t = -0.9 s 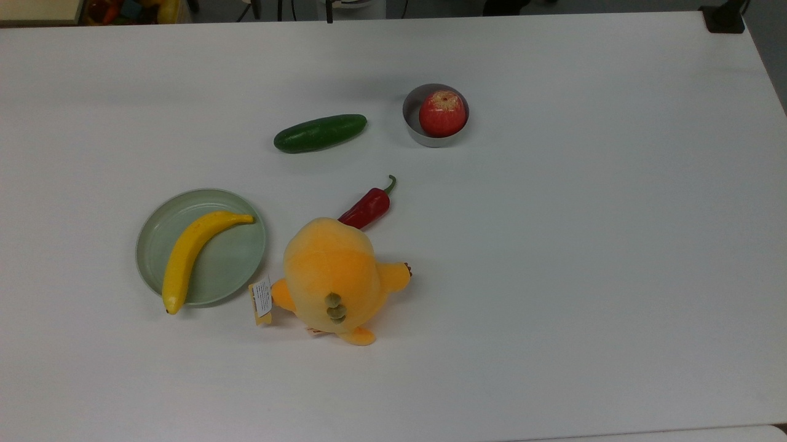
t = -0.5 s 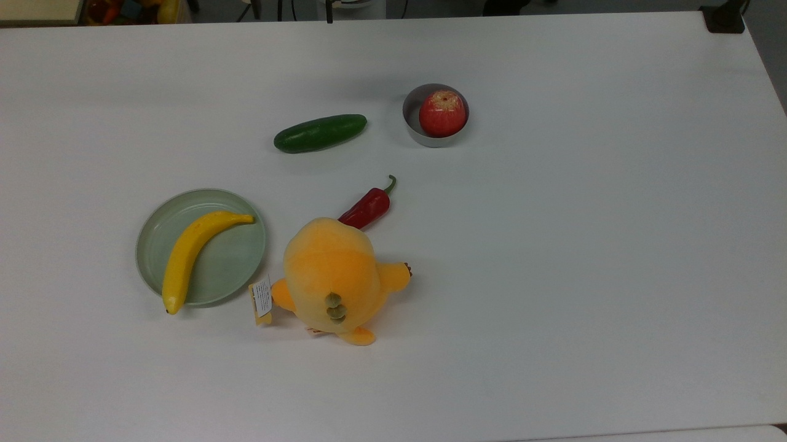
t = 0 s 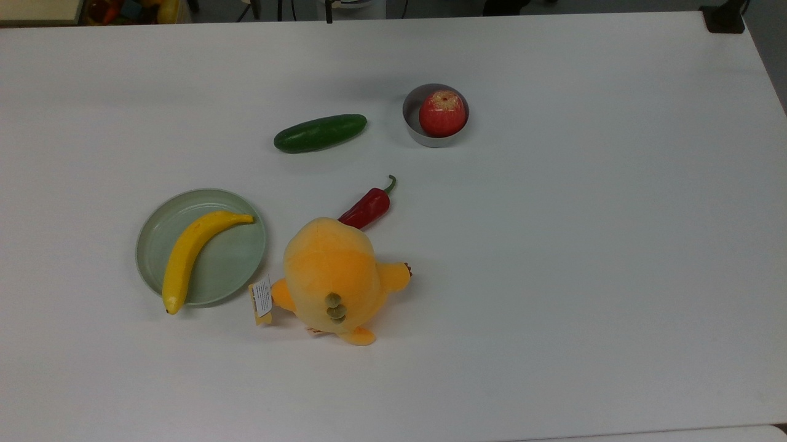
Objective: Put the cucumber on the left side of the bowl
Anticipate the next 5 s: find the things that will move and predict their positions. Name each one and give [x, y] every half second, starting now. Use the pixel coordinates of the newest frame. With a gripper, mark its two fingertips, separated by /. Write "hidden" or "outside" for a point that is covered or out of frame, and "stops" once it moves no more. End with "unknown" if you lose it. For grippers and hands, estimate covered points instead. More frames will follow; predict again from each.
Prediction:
gripper: [261, 15]/[326, 18] [261, 15]/[326, 18] [263, 18]/[327, 21] [264, 20]/[327, 23] [264, 22]/[328, 25] [266, 20]/[327, 31] [282, 46]/[332, 70] [307, 87]/[343, 116] [314, 106]/[345, 133] [315, 123]/[344, 149] [319, 138]/[334, 152]

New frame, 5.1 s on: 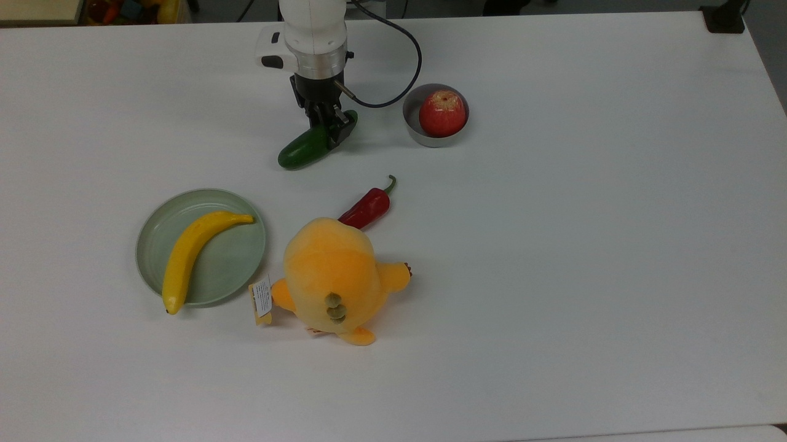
green cucumber: [317, 140] [316, 138] [318, 126] [368, 110] [465, 85] [515, 78] [519, 96] [511, 117] stops
gripper: [319, 138]/[334, 152] [317, 136]/[333, 150] [307, 113]/[327, 127] [359, 100]/[387, 106] [453, 76]/[482, 75] [504, 67]/[530, 64] [503, 101]/[527, 99] [500, 113]/[530, 111] [499, 108]/[547, 105] [470, 80]/[526, 82] [352, 43]/[414, 40]

